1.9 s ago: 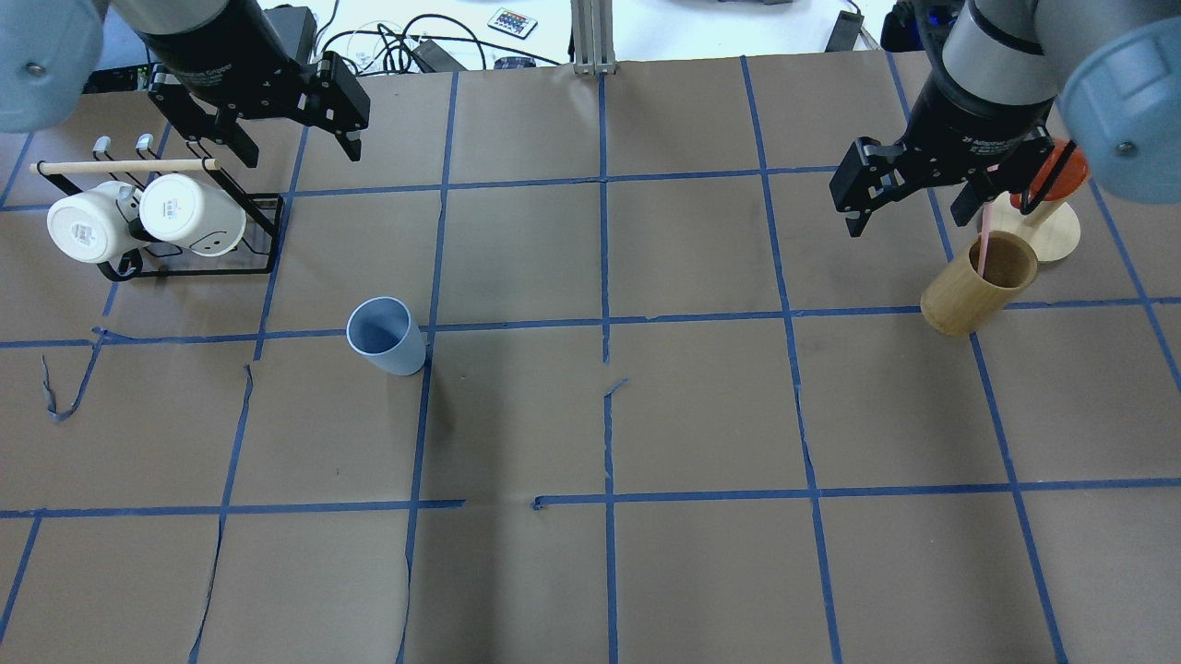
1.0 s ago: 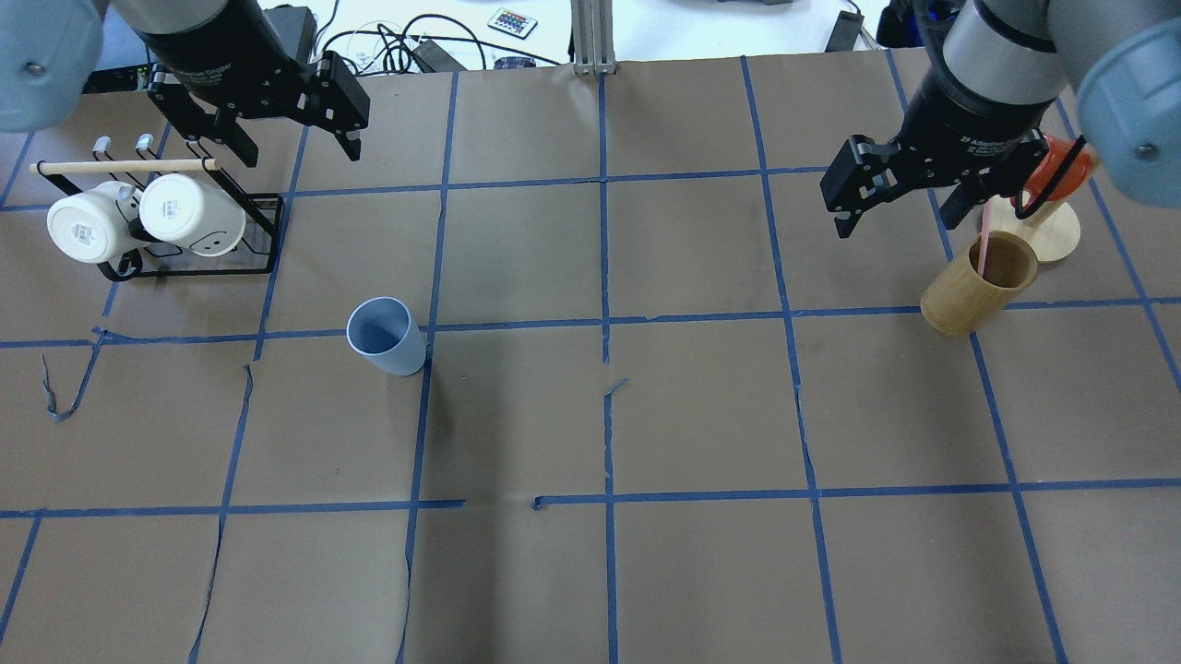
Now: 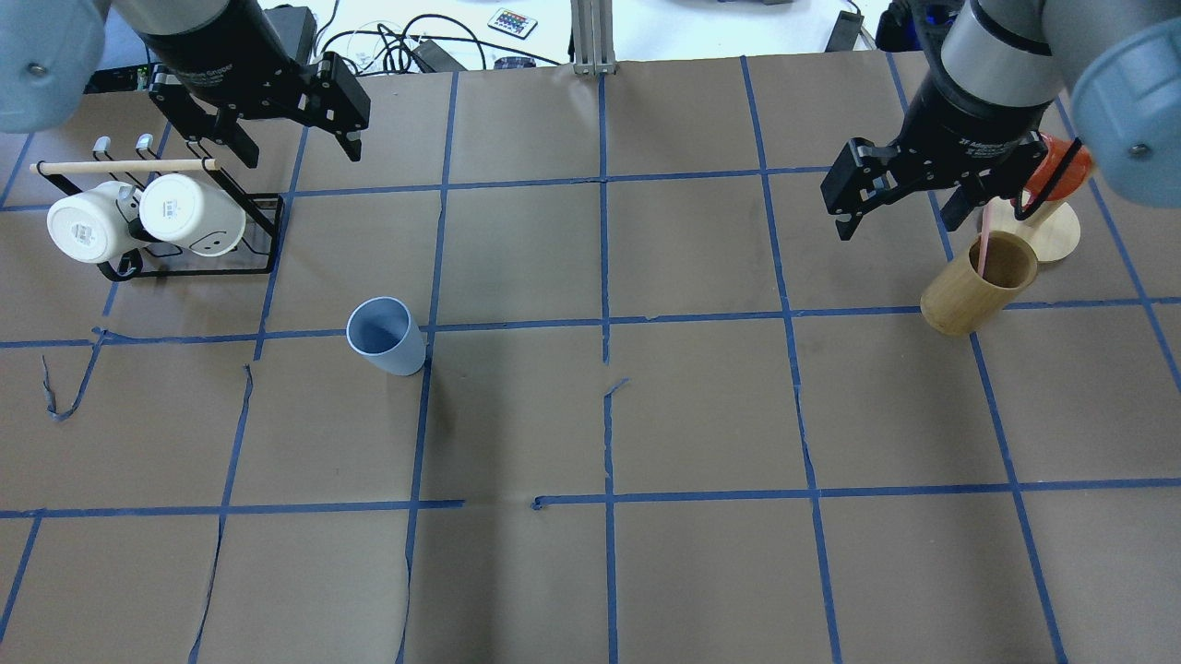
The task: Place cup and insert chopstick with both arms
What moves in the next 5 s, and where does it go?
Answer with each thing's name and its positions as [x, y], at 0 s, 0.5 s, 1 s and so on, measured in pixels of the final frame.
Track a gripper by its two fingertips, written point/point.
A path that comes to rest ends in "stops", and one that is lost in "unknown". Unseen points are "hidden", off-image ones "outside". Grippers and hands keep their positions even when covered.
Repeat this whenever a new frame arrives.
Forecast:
robot's left gripper: [260, 161]/[353, 153] [260, 161]/[354, 153] [260, 162]/[354, 155] [273, 179]/[362, 172] [290, 205]/[374, 199] [280, 247]/[360, 244] [272, 273]/[349, 268] [293, 302]/[366, 297] [310, 326]/[377, 322] [326, 337]/[374, 335] [357, 334]/[365, 334]
robot's right gripper: [845, 230]/[942, 223] [846, 230]/[943, 223] [872, 224]/[968, 218] [965, 224]/[1050, 210] [959, 210]/[1041, 193] [946, 205]/[1021, 189] [956, 199]/[1007, 190] [974, 192]/[995, 188] [978, 189]/[998, 185] [989, 177]/[998, 175] [998, 165]/[1007, 163]

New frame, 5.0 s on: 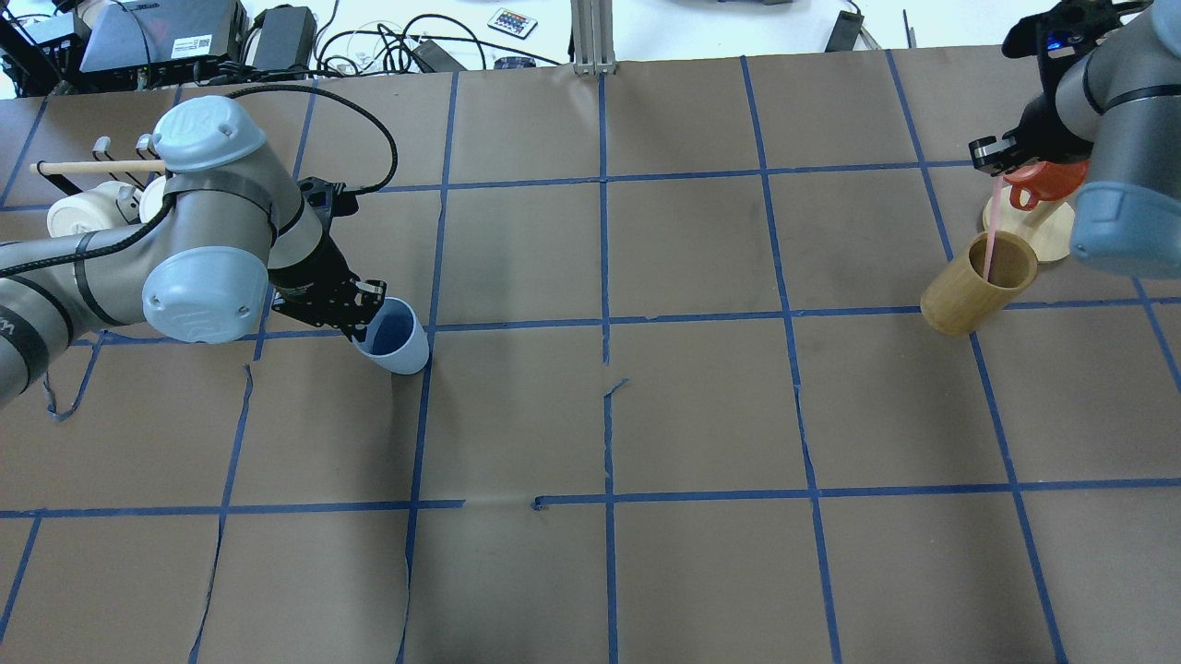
light blue cup: [391, 336] [484, 283] [573, 243] [607, 246] [616, 245] [599, 240] stops
pink chopstick: [989, 242] [1011, 216] [1032, 190] [996, 173] [913, 166] [816, 177] [806, 177] [761, 163] [676, 142] [626, 153] [613, 162]
robot's left gripper: [357, 334]/[365, 334] [430, 286]/[433, 285] [548, 251]/[551, 250] [588, 268]/[591, 267] [586, 252]/[589, 251] [570, 248]/[573, 247] [548, 243]/[587, 224] [448, 185]/[517, 158] [334, 146]/[419, 132] [321, 139]/[410, 125] [321, 138]/[411, 124]
robot's right gripper: [998, 165]/[1007, 163] [1023, 136]/[1032, 134] [1048, 98]/[1058, 96] [1055, 70]/[1065, 69] [933, 70]/[943, 70] [835, 84]/[845, 85] [831, 84]/[841, 86] [787, 73]/[796, 75] [690, 49]/[700, 50] [629, 72]/[637, 72] [607, 73]/[616, 74]

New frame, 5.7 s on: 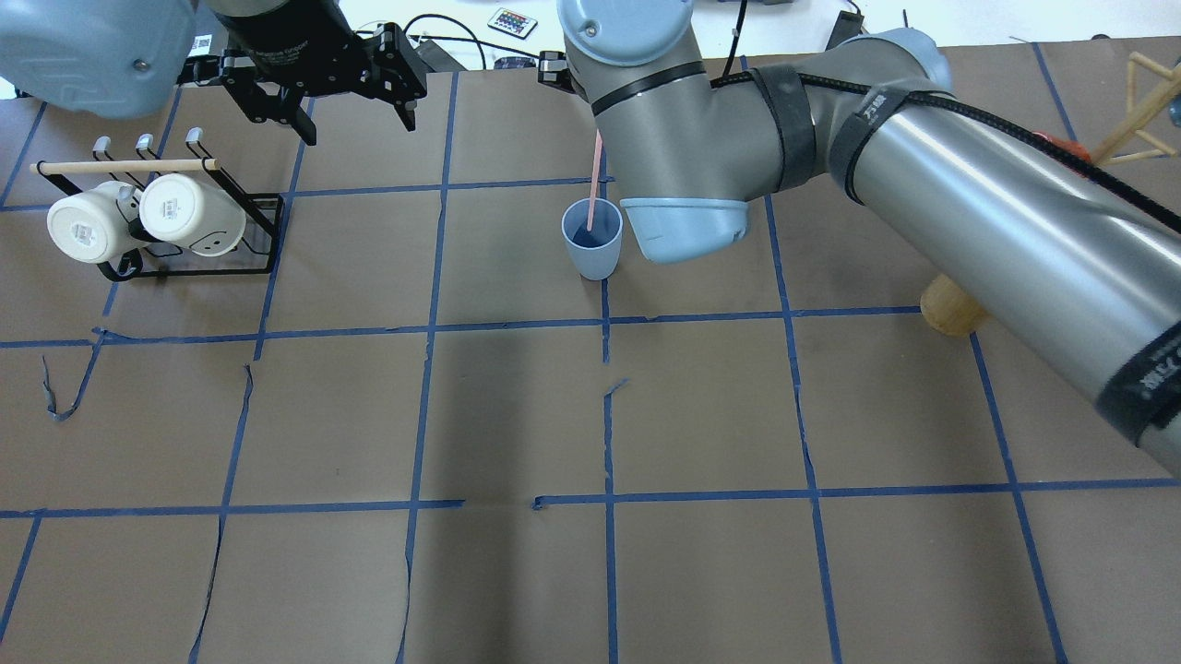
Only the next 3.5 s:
pink chopstick: [596, 175] [608, 200] stops
robot's left gripper: [317, 138]/[408, 123] [301, 156]/[392, 143] [278, 192]/[372, 179] stops
robot's right gripper: [604, 89]/[613, 90] [585, 82]/[642, 87] [632, 102]/[719, 107] [738, 161]/[830, 167] [793, 206]/[890, 203] [837, 220]/[935, 213] [861, 231]/[961, 224] [861, 231]/[961, 225]

